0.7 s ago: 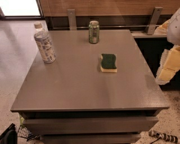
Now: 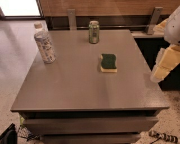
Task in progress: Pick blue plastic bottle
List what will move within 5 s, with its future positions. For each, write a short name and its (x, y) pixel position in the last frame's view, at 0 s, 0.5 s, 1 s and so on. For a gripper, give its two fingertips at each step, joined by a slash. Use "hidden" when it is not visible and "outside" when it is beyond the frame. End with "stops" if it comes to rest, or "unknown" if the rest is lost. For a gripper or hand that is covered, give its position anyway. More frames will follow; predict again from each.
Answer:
robot gripper: (153, 79)/(154, 29) (131, 73)/(139, 27) (109, 66)/(123, 25) (92, 61)/(111, 24) (86, 61)/(105, 24) (79, 61)/(97, 26) (67, 60)/(85, 28) (56, 59)/(75, 29) (50, 57)/(69, 29) (43, 56)/(62, 30) (37, 57)/(56, 31)

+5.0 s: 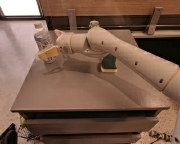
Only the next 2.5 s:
blue-labelled clear plastic bottle: (45, 44) (43, 44) (42, 45) (40, 45) (40, 45) (39, 37)
robot gripper: (37, 57)/(56, 31) (34, 53)/(47, 34) (32, 50)/(42, 37) (32, 49)/(40, 38) (31, 49)/(40, 38) (30, 41)/(38, 30)

